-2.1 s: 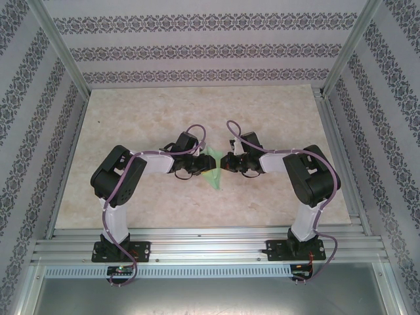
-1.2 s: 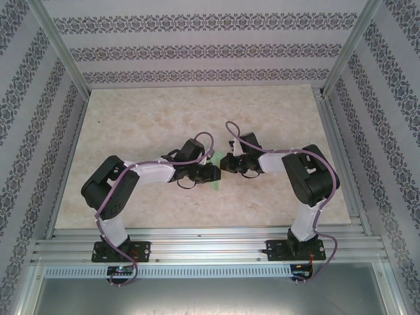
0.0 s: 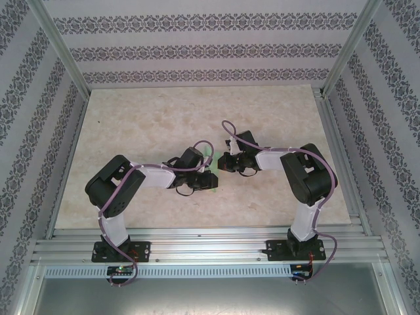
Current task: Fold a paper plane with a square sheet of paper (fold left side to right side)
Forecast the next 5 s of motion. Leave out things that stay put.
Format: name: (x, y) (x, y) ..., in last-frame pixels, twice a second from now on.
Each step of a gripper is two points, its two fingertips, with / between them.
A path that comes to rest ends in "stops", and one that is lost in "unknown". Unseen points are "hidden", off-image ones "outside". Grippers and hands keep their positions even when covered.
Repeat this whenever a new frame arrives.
robot's left gripper: (215, 187)/(218, 186) (214, 187)/(217, 186) (213, 187)/(216, 186) (200, 171)/(204, 170) (205, 167)/(207, 166) (208, 169)/(211, 168) (207, 170)/(208, 169) stops
robot's right gripper: (217, 167)/(217, 167) (215, 166)/(215, 166) (212, 166)/(212, 166) (212, 165)/(212, 165) (211, 165)/(211, 165) (211, 166)/(211, 166) (211, 165)/(211, 165) (213, 157)/(218, 158) (209, 182)/(212, 182) (209, 186)/(211, 186) (208, 190)/(211, 190)

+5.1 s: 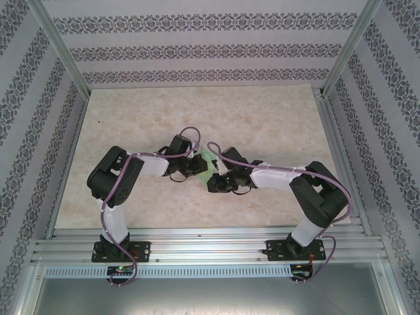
robot's left gripper: (206, 170)/(207, 169) (206, 170)/(207, 169) (206, 170)/(207, 169) (206, 170)/(207, 169) (206, 170)/(207, 169) (206, 170)/(207, 169) (206, 170)/(207, 169) (206, 170)/(207, 169) (206, 169)/(209, 168) (207, 169)/(209, 168) (204, 160)/(206, 159)

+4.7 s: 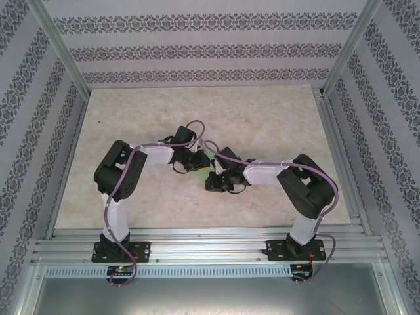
green folded paper: (205, 167) (205, 167) (205, 167) (206, 167) (206, 167) (206, 167) (207, 165) (213, 146) (213, 135) (213, 137) (213, 141)
robot's left gripper: (207, 167)/(209, 166) (203, 157)/(206, 156) (199, 144)/(202, 143) (181, 139)/(186, 137) (184, 154)/(191, 151) (204, 159)/(210, 156) (209, 157)/(210, 157) (212, 132)/(213, 132) (213, 122)/(214, 121) (214, 124)/(214, 124) (214, 129)/(215, 128)
robot's right gripper: (207, 190)/(208, 190) (207, 190)/(208, 190) (207, 190)/(208, 190) (207, 190)/(210, 190) (222, 154)/(229, 155) (231, 161)/(238, 163) (230, 162)/(238, 165) (224, 159)/(234, 165) (209, 159)/(216, 165) (209, 153)/(211, 157) (213, 152)/(214, 154)

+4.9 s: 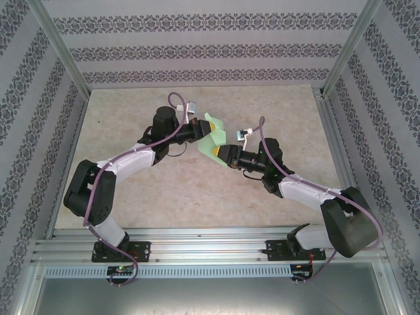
green folded paper: (213, 140) (216, 144) (225, 143) (220, 159) (217, 168) (218, 169) (220, 169) (222, 170) (223, 170) (222, 172) (217, 173)
robot's left gripper: (214, 128)/(215, 127) (210, 129)/(214, 126) (160, 123)/(173, 119) (134, 140)/(152, 133) (137, 143)/(156, 137) (180, 155)/(193, 152) (209, 165)/(216, 163) (215, 164)/(215, 164) (217, 164)/(217, 164) (215, 163)/(216, 163) (197, 153)/(205, 153)
robot's right gripper: (212, 152)/(214, 154) (215, 160)/(215, 160) (227, 160)/(227, 160) (234, 167)/(234, 167) (214, 186)/(222, 175) (222, 166)/(242, 162) (240, 165)/(253, 170) (236, 165)/(245, 169) (226, 163)/(232, 167) (227, 164)/(228, 164) (226, 164)/(226, 164)

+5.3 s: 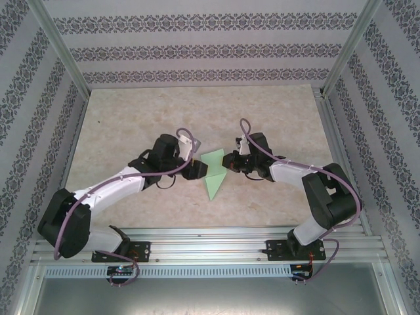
green folded paper: (214, 171) (210, 173) (207, 173) (203, 174) (200, 167) stops
robot's left gripper: (200, 164)/(208, 168) (205, 186)/(215, 192) (203, 186)/(213, 191) (200, 187)/(206, 190) (203, 180)/(203, 180) (199, 175)/(199, 175) (197, 175)/(197, 174) (195, 174)/(195, 174) (195, 175)/(196, 175) (196, 175)/(196, 175) (192, 171)/(195, 168)
robot's right gripper: (221, 163)/(221, 164) (218, 167)/(218, 167) (215, 168)/(216, 169) (212, 169)/(217, 172) (220, 164)/(230, 168) (211, 168)/(222, 172) (202, 166)/(212, 170) (199, 164)/(207, 167) (198, 163)/(205, 166) stops

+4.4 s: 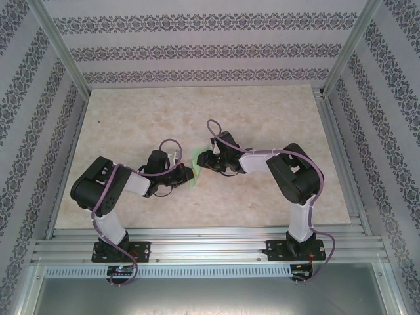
green folded paper: (198, 165) (198, 165) (198, 165) (198, 165) (198, 162) (198, 159) (198, 158) stops
robot's left gripper: (196, 175)/(196, 175) (193, 173)/(196, 171) (190, 165)/(194, 162) (192, 167)/(195, 165) (196, 160)/(196, 160) (196, 160)/(197, 160) (196, 158)/(197, 158) (196, 158)/(197, 157) (196, 158)/(196, 158) (196, 159)/(196, 158) (194, 156)/(194, 155)
robot's right gripper: (198, 163)/(203, 165) (198, 163)/(203, 165) (198, 163)/(203, 165) (198, 163)/(203, 165) (198, 163)/(203, 165) (212, 158)/(218, 161) (210, 147)/(217, 153) (203, 141)/(212, 149) (198, 139)/(207, 147) stops

